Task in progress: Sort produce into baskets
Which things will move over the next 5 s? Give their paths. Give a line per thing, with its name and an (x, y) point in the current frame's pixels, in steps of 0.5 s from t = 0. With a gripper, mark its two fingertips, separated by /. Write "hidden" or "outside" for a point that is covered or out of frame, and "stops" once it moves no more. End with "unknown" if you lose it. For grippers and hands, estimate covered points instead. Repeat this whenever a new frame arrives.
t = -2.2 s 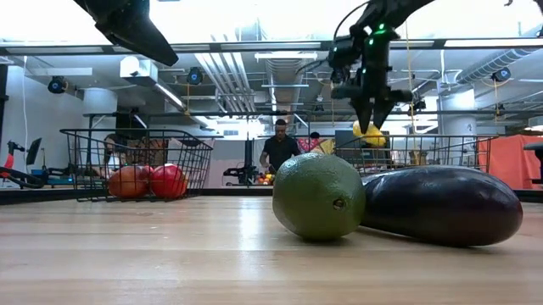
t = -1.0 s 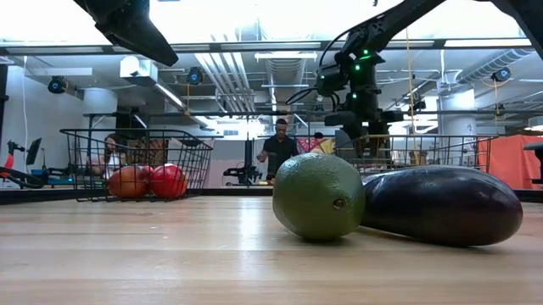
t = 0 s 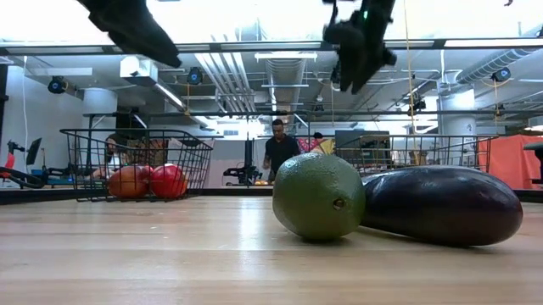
green lime: (318, 197) (318, 197) (318, 197) (318, 196) (318, 196) (316, 194) (301, 165) (244, 96) (182, 90) (150, 115) (123, 139)
robot's left gripper: (179, 65)/(176, 56) (251, 82)/(238, 79) (281, 103)/(222, 106) (333, 147)/(276, 167) (328, 180)/(269, 200) (325, 185)/(277, 199) (306, 163)/(271, 169) (251, 100)/(226, 101) (180, 85)/(172, 87) (146, 119)/(139, 122) (126, 132)/(115, 134)
robot's right gripper: (344, 93)/(353, 96) (344, 44)/(352, 50) (348, 40)/(355, 46) (352, 42)/(358, 48) (354, 43)/(361, 49) (354, 43)/(361, 49) (355, 44)/(361, 49) (357, 48)/(363, 52) (362, 61)/(367, 63) stops

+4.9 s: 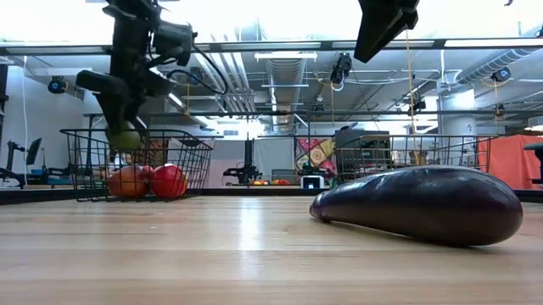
green lime: (124, 138) (120, 147) (115, 157) (102, 180) (104, 186) stops
robot's left gripper: (126, 131)/(115, 133) (123, 140)/(112, 142) (122, 143)/(109, 145) (123, 142)/(112, 144) (138, 102)/(130, 108) (120, 92)/(107, 88) (81, 143)/(75, 146) (79, 136)/(76, 138) (74, 133)/(72, 135) (147, 58)/(142, 56) (172, 42)/(171, 43)
robot's right gripper: (359, 59)/(364, 62) (359, 59)/(364, 62) (359, 59)/(364, 62) (359, 59)/(364, 62) (360, 59)/(366, 63) (362, 59)/(368, 64) (362, 59)/(368, 64) (362, 59)/(368, 64) (363, 58)/(369, 64) (387, 69)/(395, 79) (398, 94)/(418, 117)

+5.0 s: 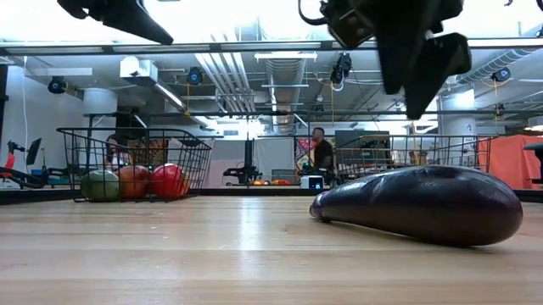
purple eggplant: (426, 205) (426, 205) (420, 187) (415, 170) (401, 147) (351, 104) (335, 89) (362, 113) (378, 138) (389, 150) (397, 150)
robot's left gripper: (172, 42)/(171, 43) (166, 35)/(166, 35) (166, 42)/(166, 43) (168, 48)/(168, 49) (165, 50)/(165, 50) (158, 44)/(157, 42) (153, 46)/(152, 44) (142, 52)/(140, 49) stops
robot's right gripper: (398, 94)/(418, 117) (369, 125)/(408, 151) (377, 200)/(415, 206) (383, 210)/(404, 212) (340, 135)/(356, 148) (282, 72)/(294, 82) (323, 90)/(332, 91) (358, 120)/(366, 118) (371, 142)/(380, 140) (374, 154)/(383, 151) (381, 154)/(387, 151)

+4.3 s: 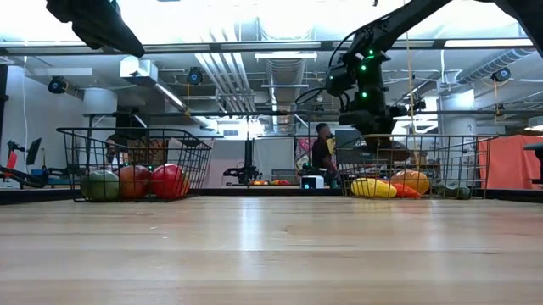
purple eggplant: (386, 150) (394, 150) (402, 149) (409, 152) (408, 167) (407, 182) stops
robot's left gripper: (141, 53)/(139, 50) (141, 54)/(139, 51) (141, 55)/(139, 52) (142, 55)/(140, 52) (142, 55)/(140, 52) (146, 54)/(145, 51) (151, 45)/(150, 41) (114, 63)/(113, 56) outside outside outside
robot's right gripper: (374, 152)/(382, 150) (378, 154)/(385, 151) (390, 151)/(393, 148) (404, 156)/(403, 154) (403, 158)/(402, 155) (400, 154)/(401, 150) (372, 109)/(379, 110) (341, 39)/(344, 54) (354, 32)/(353, 49) (358, 28)/(356, 47) (358, 29)/(356, 48)

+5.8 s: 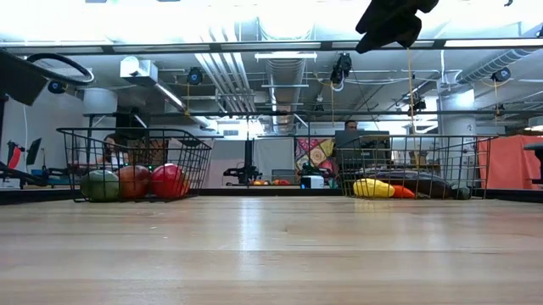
robot's left gripper: outside outside outside outside outside outside outside outside outside outside (32, 73)/(20, 64)
robot's right gripper: (359, 31)/(358, 51) (359, 33)/(358, 52) (359, 33)/(358, 52) (359, 33)/(358, 52) (360, 35)/(359, 54) (360, 37)/(359, 55) (363, 43)/(362, 61) (367, 56)/(367, 73) (361, 48)/(360, 66) stops

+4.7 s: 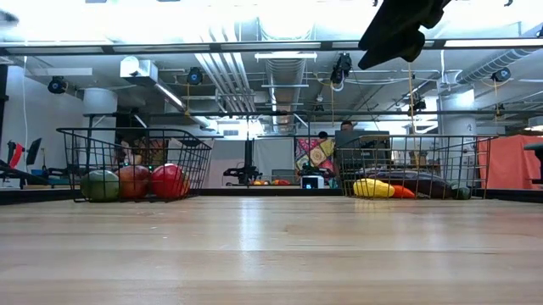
yellow lemon: hidden hidden (164, 57) (148, 109) (147, 133) (150, 147) (150, 164) (139, 184) stops
robot's left gripper: outside (111, 44)/(109, 41) (166, 57)/(166, 62) (149, 113)/(149, 113) (149, 134)/(142, 135) (159, 142)/(152, 145) (163, 140)/(156, 144) (171, 121)/(168, 121) (191, 70)/(187, 65) (214, 64)/(213, 58) (217, 81)/(216, 79)
robot's right gripper: (361, 48)/(361, 66) (357, 44)/(356, 63) (357, 45)/(356, 62) (356, 43)/(355, 62) (356, 43)/(355, 62) (356, 43)/(356, 62) (356, 43)/(356, 62) (359, 44)/(361, 66) (481, 80)/(491, 102) outside outside

